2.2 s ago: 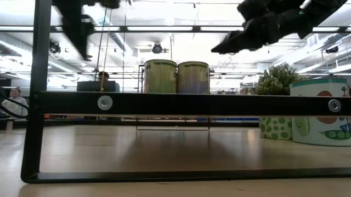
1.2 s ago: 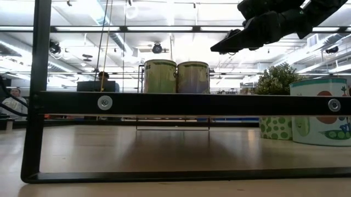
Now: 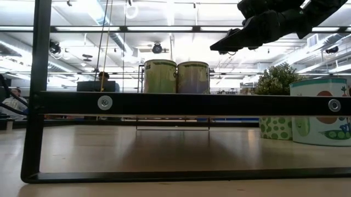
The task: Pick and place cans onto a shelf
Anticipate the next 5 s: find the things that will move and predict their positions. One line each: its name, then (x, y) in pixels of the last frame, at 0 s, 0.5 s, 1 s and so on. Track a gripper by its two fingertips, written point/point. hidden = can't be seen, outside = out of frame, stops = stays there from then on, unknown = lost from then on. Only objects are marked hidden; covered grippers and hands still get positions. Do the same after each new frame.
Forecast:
red and white tomato can: hidden hidden hidden hidden (127, 42) (150, 64) (146, 80) (148, 83) (148, 83) (152, 80) (155, 79)
robot's left gripper: outside outside outside (47, 91)/(37, 90) (114, 65)/(118, 47) (151, 81)/(166, 69) (144, 90)/(154, 84) (148, 95)/(158, 87) (148, 96)/(159, 88) (151, 95)/(163, 85) (153, 94)/(166, 83)
robot's right gripper: (219, 44)/(210, 49) (219, 44)/(210, 49) (219, 44)/(210, 49) (226, 49)/(216, 53) (229, 50)/(219, 54) (228, 48)/(218, 53) (229, 46)/(218, 51) stops

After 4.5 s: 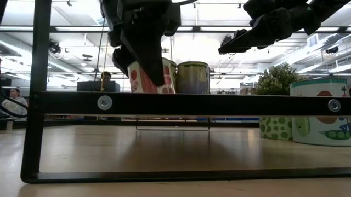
red and white tomato can: (152, 80) (155, 79) (156, 79) (158, 84) (159, 90) (162, 89) (162, 89) (160, 90) stops
robot's left gripper: (151, 95)/(163, 85) (153, 94)/(166, 83) (155, 93)/(167, 83) (153, 93)/(167, 86) (136, 82)/(143, 71) (137, 68)/(128, 31) (181, 69)/(181, 31) (162, 87)/(160, 72) (142, 55)/(126, 13) (121, 60)/(92, 31) (113, 64)/(79, 46)
robot's right gripper: (230, 46)/(218, 51) (229, 45)/(218, 51) (228, 43)/(217, 49) (228, 43)/(217, 49) (229, 44)/(217, 50) (228, 43)/(217, 49) (228, 43)/(217, 49) (228, 42)/(217, 48) (238, 49)/(225, 57) (262, 69)/(247, 73) (279, 81)/(262, 84)

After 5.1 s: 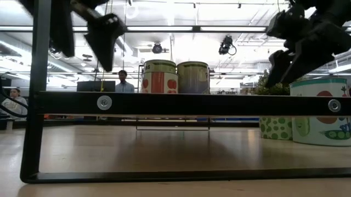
green dotted peas can: (279, 119) (279, 119) (280, 119) (270, 107) (258, 93) (242, 82) (211, 85) (206, 90) (205, 90) stops
large mixed vegetables can: (321, 112) (321, 112) (334, 111) stops
robot's left gripper: (110, 71)/(75, 56) (110, 60)/(76, 38) (115, 54)/(84, 28) (116, 53)/(85, 28) (116, 53)/(85, 27) (118, 52)/(88, 27) (120, 51)/(90, 25) stops
robot's right gripper: (281, 84)/(265, 87) (295, 96)/(274, 99) (290, 91)/(266, 94) (287, 105)/(263, 106) (278, 116)/(260, 115) (249, 70)/(232, 80) (213, 81)/(205, 88) (212, 90)/(205, 93) (222, 73)/(215, 73) (222, 82)/(218, 77) (308, 27)/(258, 51)

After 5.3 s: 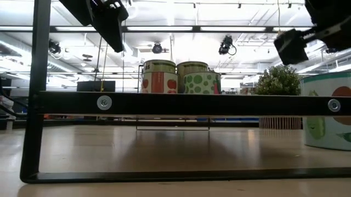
large mixed vegetables can: (337, 111) (337, 111) (337, 111) (334, 111) (290, 66) (251, 65) (234, 67) (233, 69) (228, 71) (227, 72) (225, 72)
robot's left gripper: (121, 51)/(91, 24) (121, 51)/(92, 23) (122, 50)/(93, 23) (121, 50)/(92, 23) (122, 50)/(93, 22) (124, 49)/(95, 21) (124, 47)/(95, 16) (125, 47)/(96, 16) (125, 47)/(96, 16) (125, 47)/(95, 16) (123, 48)/(93, 18)
robot's right gripper: (342, 29)/(279, 56) (338, 54)/(282, 77) outside/(285, 87) (349, 98)/(290, 107) (290, 51)/(255, 64) (247, 51)/(220, 63) (229, 59)/(204, 70) (220, 39)/(195, 51) (206, 34)/(185, 43) (227, 14)/(198, 25) (258, 49)/(224, 53)

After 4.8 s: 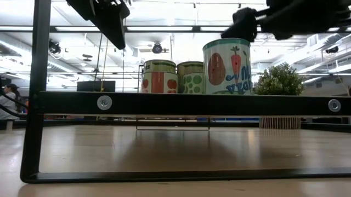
large mixed vegetables can: (227, 72) (222, 73) (218, 72) (211, 71) (208, 72) stops
robot's left gripper: (123, 48)/(93, 18) (123, 48)/(94, 18) (123, 48)/(94, 18) (126, 46)/(98, 15) (128, 45)/(101, 14) (131, 46)/(103, 16) (131, 47)/(108, 14) (128, 47)/(109, 10) (128, 46)/(109, 9) (131, 45)/(113, 5) (134, 42)/(117, 1)
robot's right gripper: (259, 27)/(221, 37) (244, 55)/(220, 53) (241, 64)/(220, 58) (237, 63)/(215, 60) (283, 50)/(242, 58) outside/(331, 92) outside outside outside outside outside

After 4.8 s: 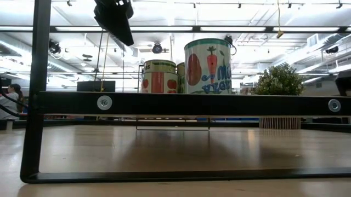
teal tuna fish can: hidden (348, 96) (313, 62) (282, 56) (271, 84) (268, 85) (268, 85) (268, 85) (259, 84) stops
robot's left gripper: (131, 44)/(114, 4) (134, 42)/(117, 0) (134, 42)/(117, 0) (137, 42)/(123, 3) (139, 40)/outside (139, 40)/outside (138, 40)/outside (137, 39)/outside (138, 38)/outside (133, 32)/outside (144, 13)/outside
robot's right gripper: outside outside/(331, 113) (339, 69)/(274, 73) (302, 68)/(243, 72) (296, 84)/(235, 84) (296, 89)/(235, 86) (299, 70)/(236, 70) (317, 68)/(252, 68) (283, 86)/(240, 79) (287, 66)/(248, 64) (287, 41)/(257, 50)

